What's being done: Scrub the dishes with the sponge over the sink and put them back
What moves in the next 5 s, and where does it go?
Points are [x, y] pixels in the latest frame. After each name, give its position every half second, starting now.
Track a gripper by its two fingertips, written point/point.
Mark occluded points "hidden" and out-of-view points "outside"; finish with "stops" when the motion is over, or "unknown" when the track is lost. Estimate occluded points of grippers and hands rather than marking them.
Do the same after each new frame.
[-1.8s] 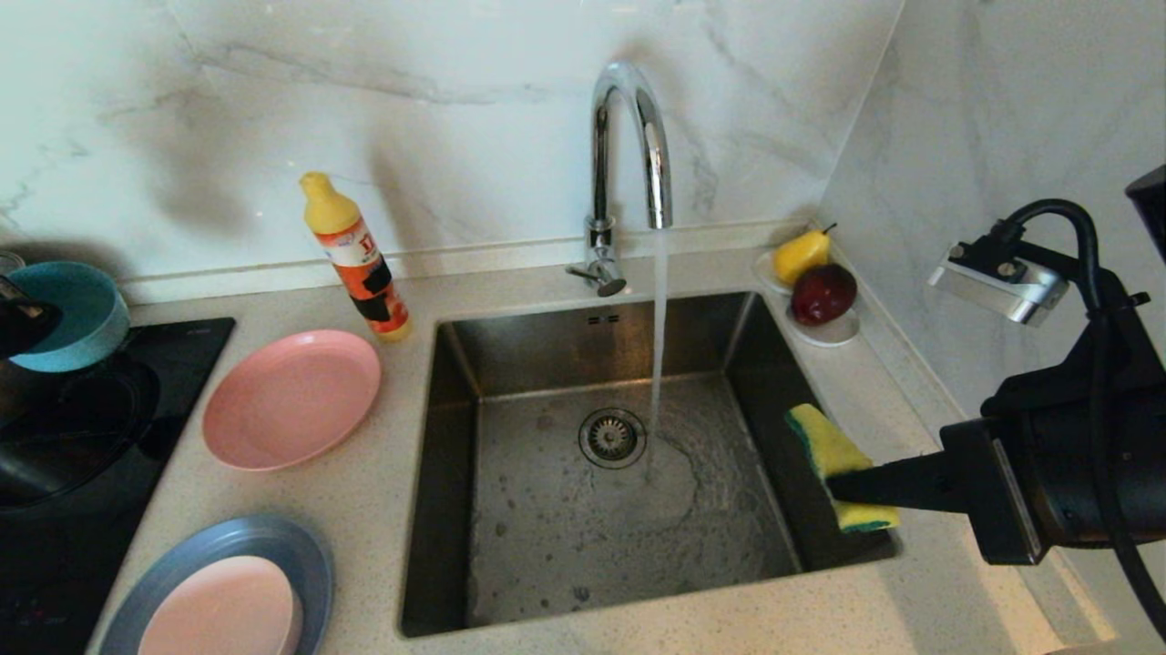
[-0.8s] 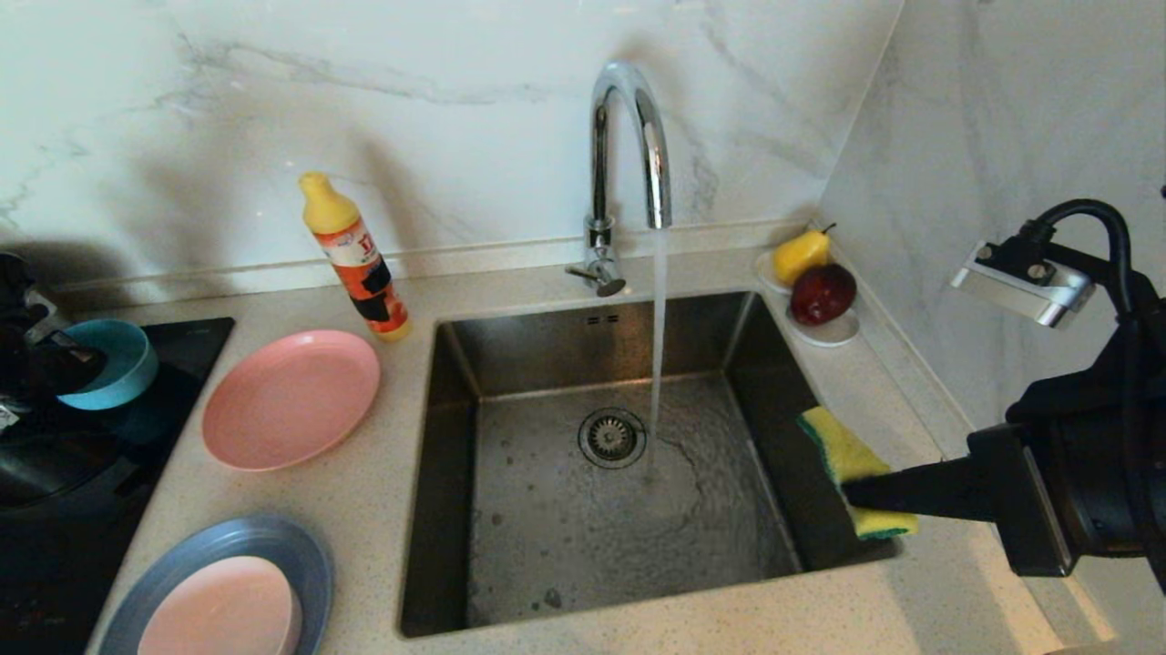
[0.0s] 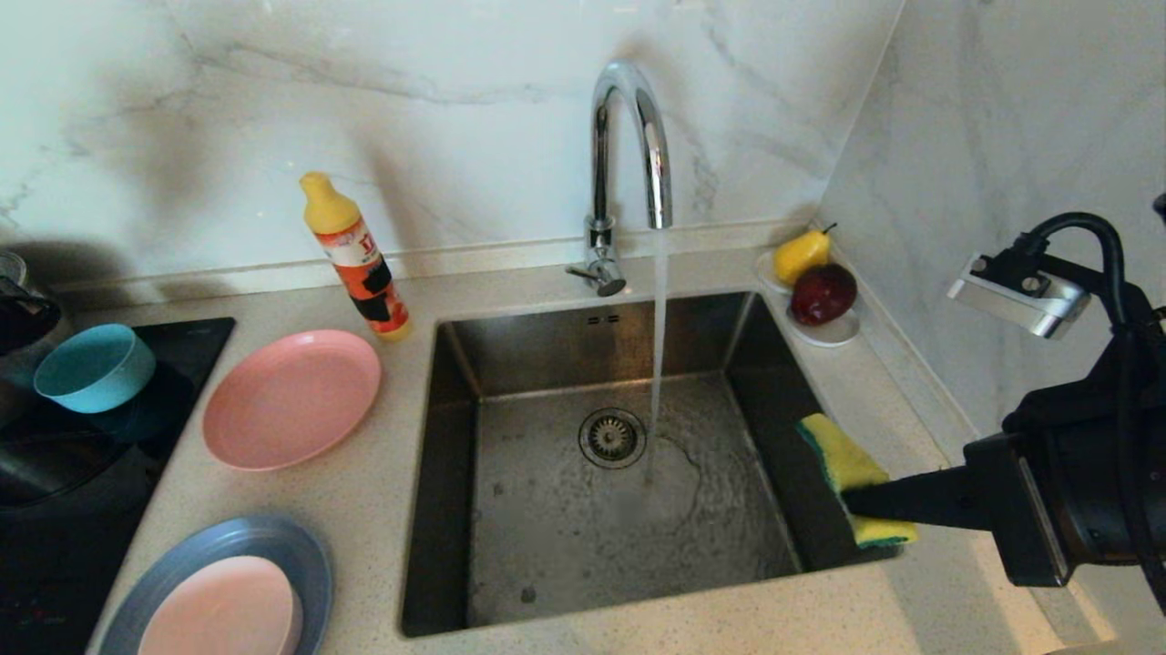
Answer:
pink bowl: [219, 624] [219, 624] [219, 624] [219, 624] [219, 624] [219, 624] [219, 624] [219, 624] [219, 617] [214, 597] [219, 583]
yellow-green sponge: [856, 482] [852, 501] [855, 503] [851, 494] [840, 494] [836, 496] [835, 493] [836, 495] [840, 501] stops
robot's left gripper: outside/[14, 328] [10, 358]/[11, 357] [40, 566]/[42, 565] [37, 640]/[103, 618] outside/[170, 639] outside/[201, 643] outside/[225, 638] outside/[243, 621] outside/[231, 621] [155, 639]/[183, 627] [154, 626]/[178, 616]
robot's right gripper: [858, 497]/[859, 497] [853, 522]/[855, 521] [856, 517]/[858, 517] [852, 508]/[853, 508] [838, 505]/[839, 505] [838, 515]/[840, 514] [836, 507]/[838, 507] [837, 509]/[839, 509] stops

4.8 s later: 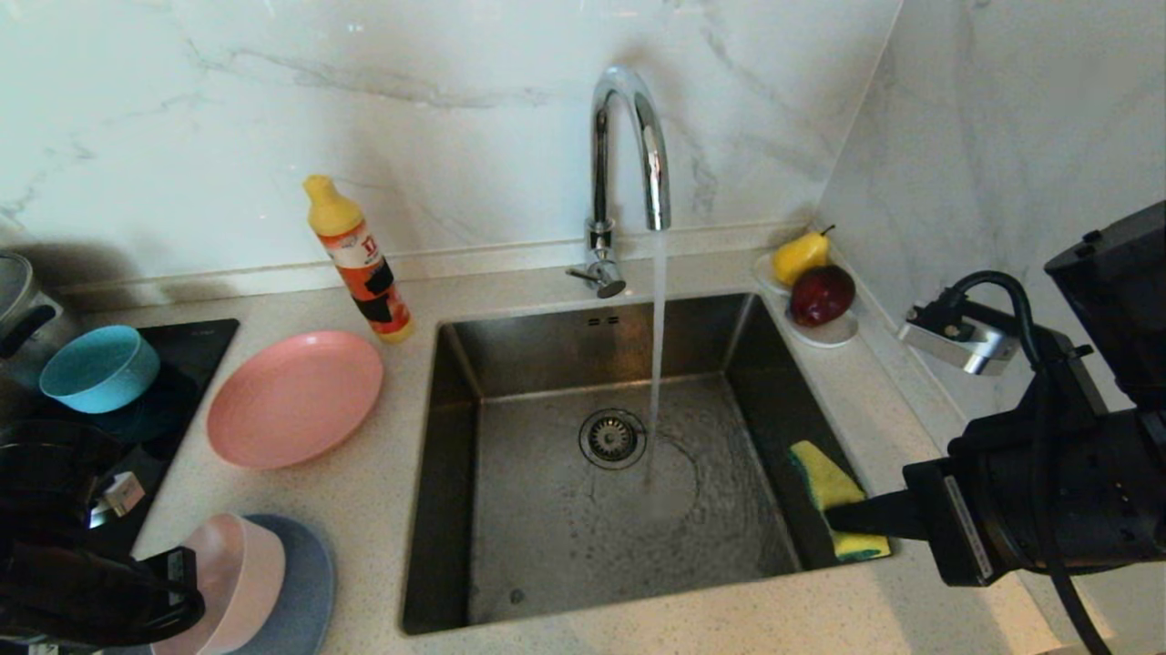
pink bowl: [213, 589] [228, 574] [233, 568] [233, 568] [233, 568] [233, 568] [247, 562] [252, 555] [238, 529] [234, 446] [295, 389]
blue plate: [217, 615] [217, 614] [222, 604] [222, 604] [222, 604] [222, 604] [228, 595] [233, 586] stops
robot's left gripper: [154, 633]/[179, 622] [159, 603]/[164, 601] [152, 600]/[174, 591] [138, 618]/[223, 578] [153, 627]/[255, 570] [159, 623]/[265, 564] [206, 598]/[223, 588] [209, 593]/[210, 592] [174, 579]/[176, 578] [88, 482]/[90, 482] [248, 400]/[249, 399]

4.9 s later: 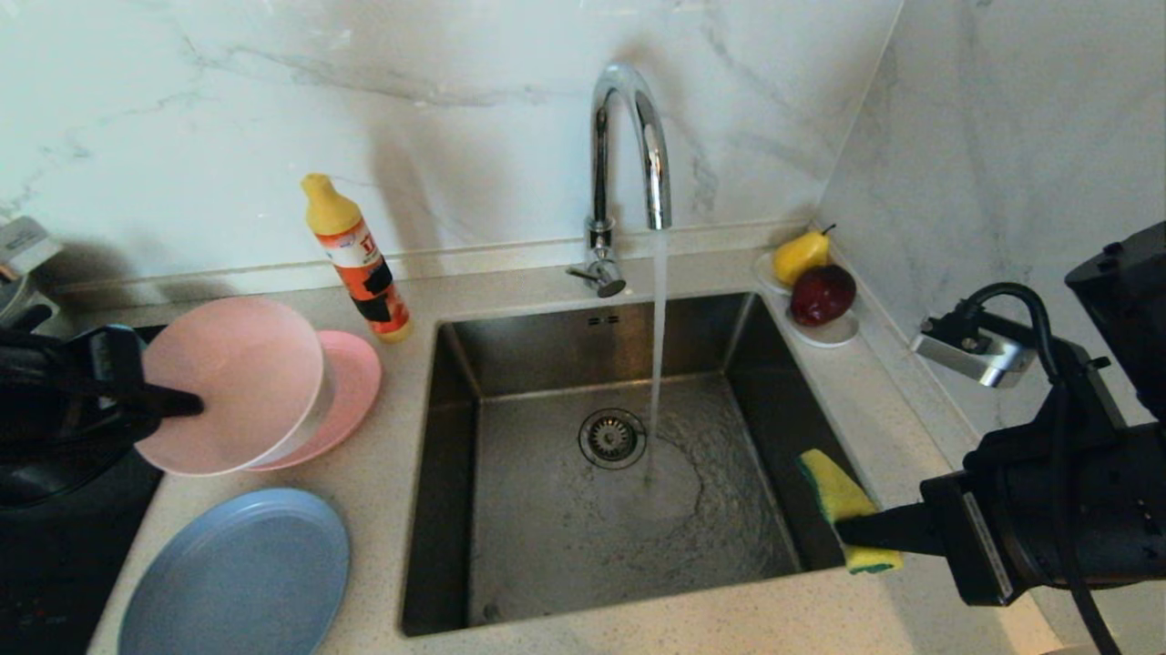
pink bowl: [231, 386] [457, 394] [596, 395] [644, 400] [651, 390] [630, 371] [608, 351] [581, 331] [536, 267] [489, 152] [470, 108]
yellow-green sponge: [849, 513] [869, 508] [892, 509] [900, 514] [902, 517] [900, 521] [899, 525] [894, 533] [882, 543] [882, 553] [892, 567]
robot's left gripper: [184, 409]/[186, 409] [416, 406]/[417, 406] [555, 413]/[556, 412] [595, 416]/[597, 416] [607, 412]/[608, 412] [605, 422]/[606, 421] [583, 405]/[584, 405] [526, 336]/[527, 336] [478, 261]/[480, 261] [420, 130]/[422, 130] [402, 95]/[404, 94]
robot's right gripper: [850, 528]/[852, 528] [869, 522]/[871, 522] [898, 527]/[899, 527] [903, 531]/[905, 531] [904, 536]/[906, 536] [905, 543]/[907, 543] [905, 546]/[906, 545] [898, 553]/[899, 553] [885, 565]/[887, 564] [885, 577]/[887, 576] [896, 589]/[898, 588]

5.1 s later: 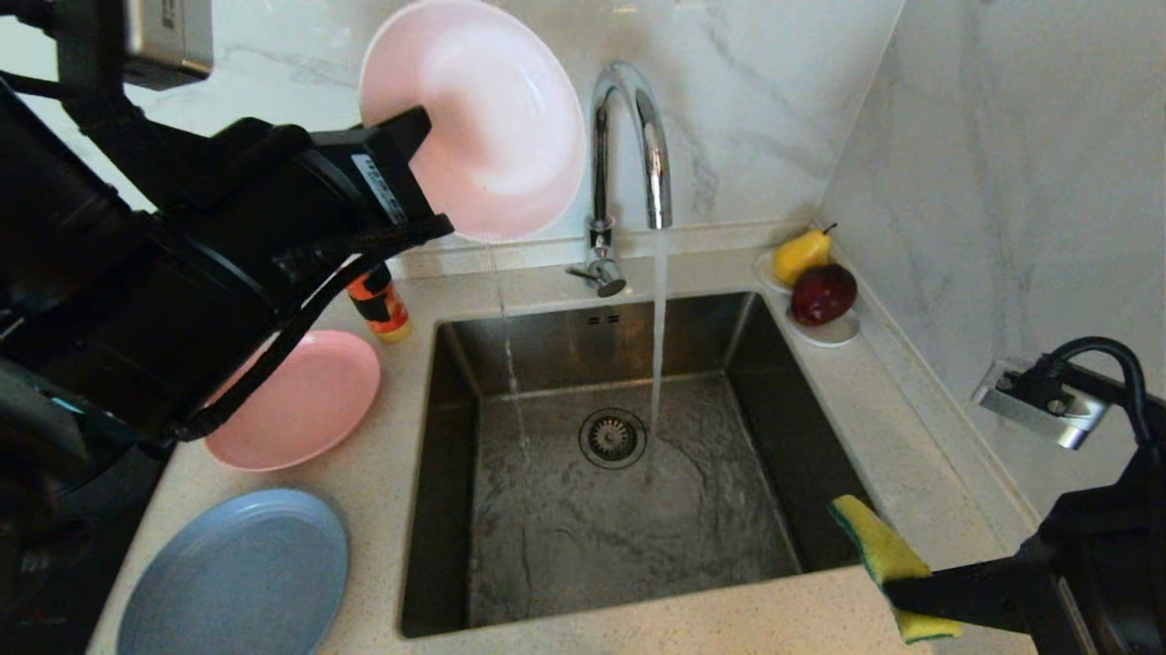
pink bowl: [472, 120] [511, 384] [550, 495] [587, 464] [604, 451] [597, 469] [611, 476] [618, 472] [607, 473] [585, 443] [585, 428]
yellow-green sponge: [895, 569] [908, 552] [862, 568] [723, 531] [636, 491] [622, 463] [598, 465] [612, 458] [639, 442] stops
robot's left gripper: [412, 119]/[414, 119] [463, 374]/[464, 375] [504, 452]/[506, 452] [543, 422]/[544, 422] [550, 406]/[552, 406] [542, 435]/[544, 435] [554, 447]/[556, 447] [551, 451]/[553, 451] [552, 441]/[554, 441] [524, 401]/[525, 401] [524, 375]/[526, 375]
robot's right gripper: [899, 590]/[901, 589] [920, 574]/[920, 573] [865, 589]/[866, 587] [714, 558]/[716, 556] [626, 505]/[628, 504] [623, 456]/[625, 456] [607, 449]/[608, 448] [637, 431]/[638, 430] [651, 437]/[652, 437] [655, 463]/[656, 463] [605, 517]/[607, 516]

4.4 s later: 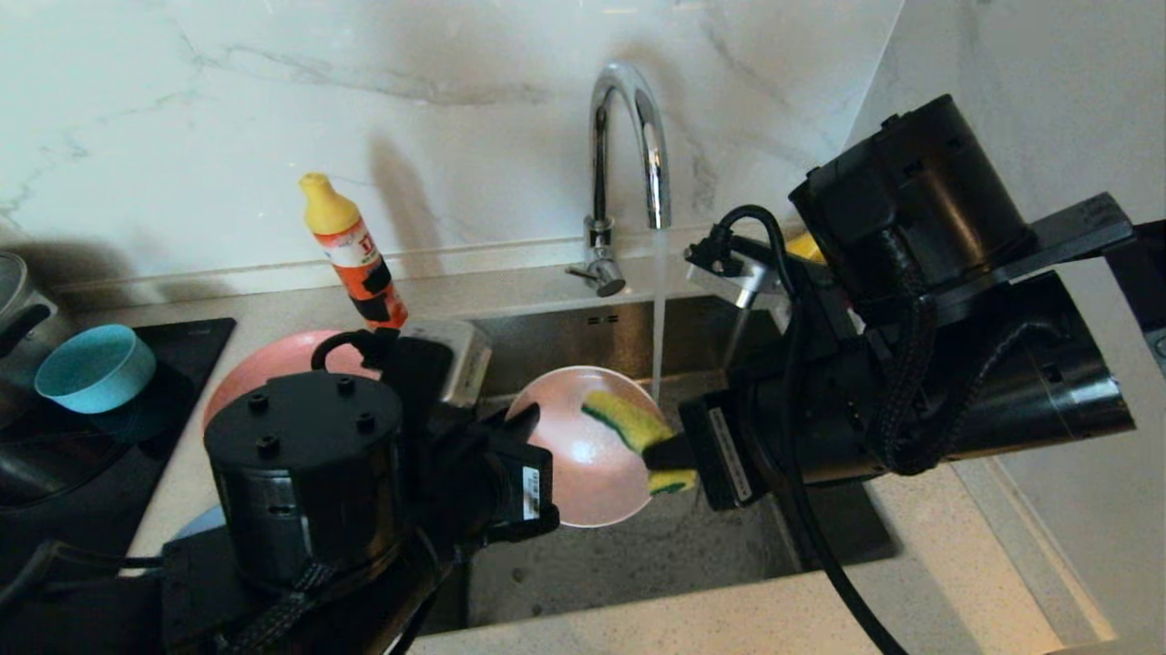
pink bowl: [585, 446] [585, 431] [585, 416] [585, 403] [582, 415] [580, 427] [584, 458] [577, 442] [576, 417] [571, 410] [567, 409]
yellow-green sponge: [641, 440] [639, 440] [636, 440] [633, 440] [626, 434] [618, 428] [602, 447] [621, 446] [601, 481] [582, 500] [620, 455]
robot's left gripper: [527, 411]/[528, 411] [524, 377]/[526, 377] [523, 374]/[524, 374] [523, 372]/[525, 372] [522, 377]/[524, 378] [524, 391]/[525, 391] [530, 419]/[531, 419] [517, 402]/[519, 403] [516, 378]/[517, 378] stops
robot's right gripper: [656, 452]/[658, 451] [615, 506]/[617, 505] [583, 512]/[585, 511] [653, 452]/[655, 452] [653, 405]/[655, 405] [622, 431]/[624, 431] [598, 463]/[600, 462] [644, 454]/[645, 453] [624, 498]/[626, 497] [565, 539]/[567, 538] [648, 464]/[650, 463]

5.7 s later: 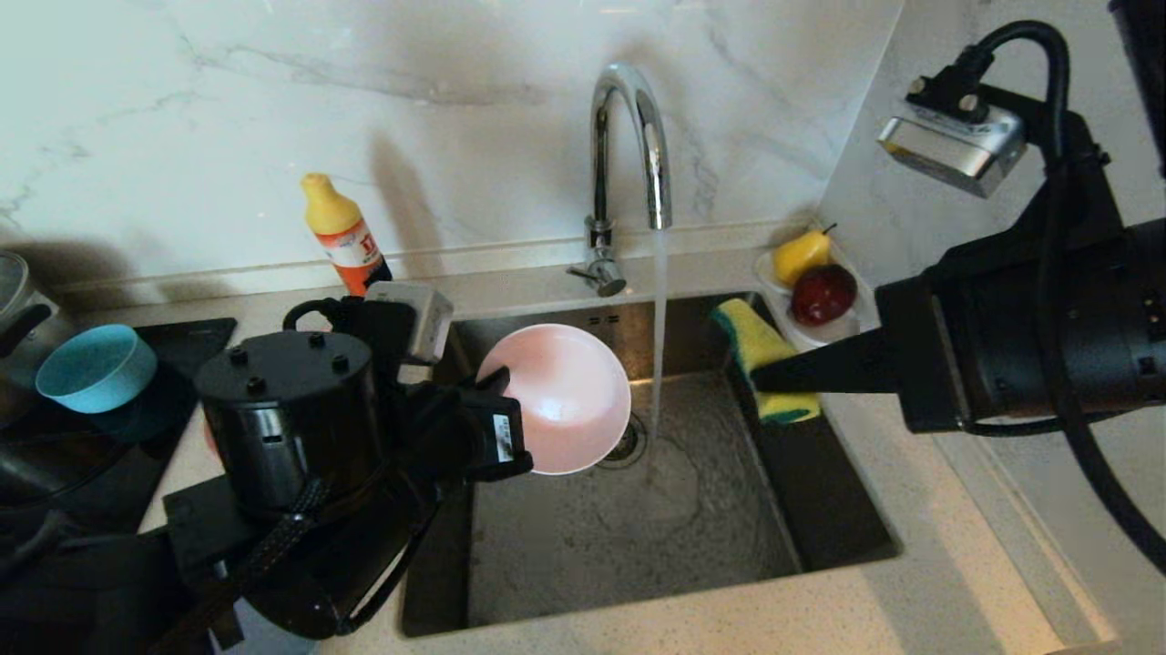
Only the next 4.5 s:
pink bowl: [552, 398] [593, 397] [636, 397] [651, 390] [645, 375] [644, 379] [640, 386] [610, 355] [552, 281] [494, 207]
yellow-green sponge: [765, 362] [833, 410] [891, 457] [905, 471] [901, 488] [896, 492] [896, 498] [893, 501] [886, 501] [880, 502]
robot's left gripper: [497, 374]/[498, 374] [524, 392]/[525, 392] [582, 398]/[583, 398] [604, 401]/[606, 400] [597, 387]/[598, 387] [597, 392]/[598, 391] [598, 395]/[599, 395] [554, 384]/[556, 383] [475, 295]/[476, 295] [422, 205]/[424, 205]
robot's right gripper: [765, 375]/[767, 375] [859, 415]/[861, 415] [896, 472]/[897, 471] [912, 490]/[913, 490] [905, 507]/[906, 506] [901, 510]/[902, 509] [899, 514]/[900, 513] [904, 524]/[905, 523] [904, 519]/[906, 519] [891, 524]/[892, 524]

